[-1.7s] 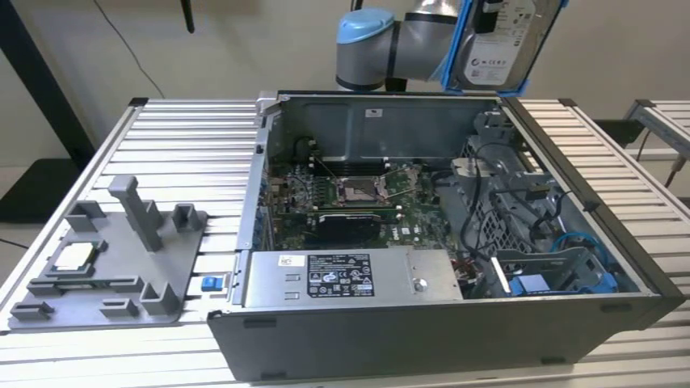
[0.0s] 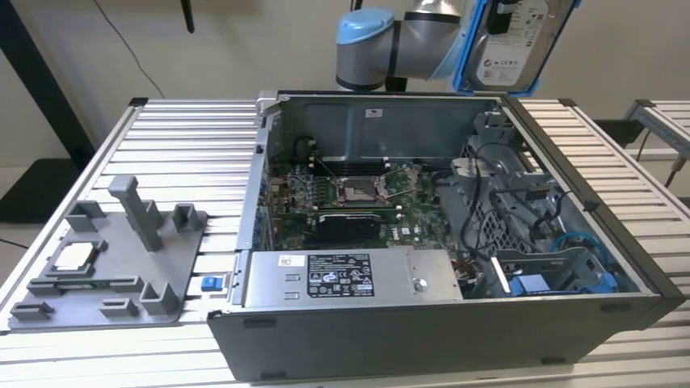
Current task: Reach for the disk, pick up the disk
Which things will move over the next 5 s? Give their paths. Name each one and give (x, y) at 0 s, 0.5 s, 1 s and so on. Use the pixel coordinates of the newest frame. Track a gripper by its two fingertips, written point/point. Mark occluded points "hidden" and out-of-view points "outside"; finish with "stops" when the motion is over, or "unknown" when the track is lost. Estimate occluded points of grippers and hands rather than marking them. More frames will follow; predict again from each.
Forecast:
hard drive in blue caddy: (514, 31) (514, 31) (515, 32) (515, 32) (519, 34) (522, 36) (525, 38) (528, 40) (531, 43) stops
gripper: (489, 32)/(489, 32) (489, 32)/(489, 32) (489, 32)/(489, 32) (490, 33)/(490, 33) (492, 34)/(492, 34) (495, 36)/(495, 36) (497, 37)/(497, 37) (499, 40)/(499, 40) (502, 43)/(502, 43) stops

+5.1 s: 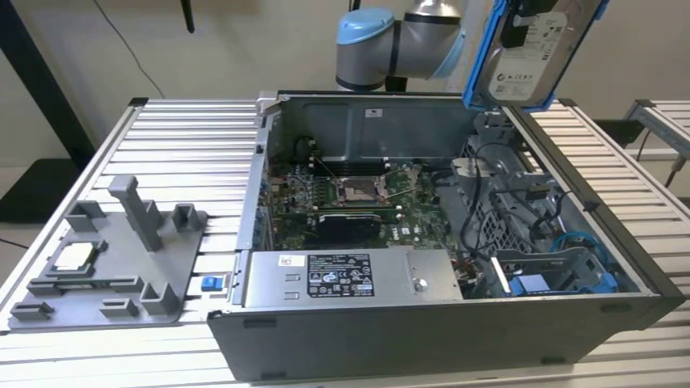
hard drive in blue caddy: (533, 44) (535, 46) (537, 46) (542, 49) (547, 53) (553, 57) (560, 61) (567, 65) (573, 71) (580, 77) (587, 84)
gripper: (504, 44)/(504, 44) (504, 44)/(504, 44) (506, 46)/(506, 46) (509, 49)/(509, 49) (514, 53)/(514, 53) (518, 57)/(518, 57) (524, 62)/(524, 62) (529, 66)/(529, 66) (535, 72)/(535, 72) (543, 79)/(543, 79) (552, 87)/(552, 87)

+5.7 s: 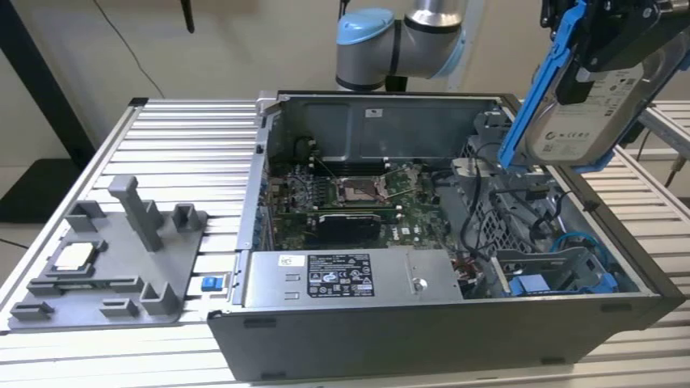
hard drive in blue caddy: (596, 93) (598, 95) (600, 98) (602, 100) (604, 102) (607, 109) (609, 116) (612, 123) (621, 140) (626, 154) (630, 167)
gripper: (562, 97)/(562, 97) (567, 102)/(567, 102) (569, 106)/(569, 106) (570, 106)/(570, 106) (570, 106)/(570, 106) (570, 108)/(570, 108) (571, 114)/(571, 114) (578, 127)/(578, 127) (587, 144)/(587, 144) (595, 161)/(595, 161) (596, 169)/(596, 169)

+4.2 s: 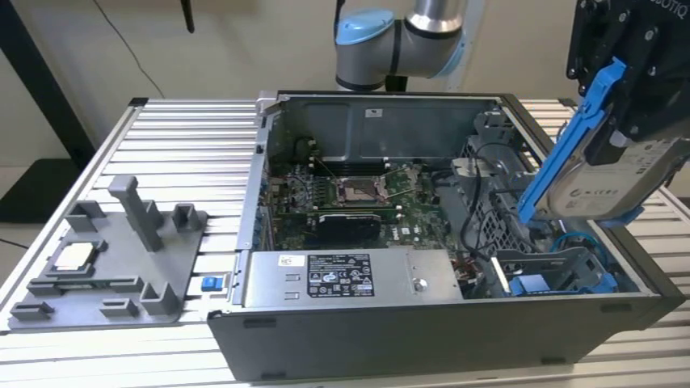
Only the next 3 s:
hard drive in blue caddy: (624, 147) (628, 159) (627, 170) (621, 180) (615, 189) (610, 195) (606, 201)
gripper: (591, 151)/(591, 151) (596, 165)/(596, 165) (595, 172)/(595, 172) (590, 180)/(590, 180) (584, 188)/(584, 188) (580, 195)/(580, 195) (578, 198)/(578, 198)

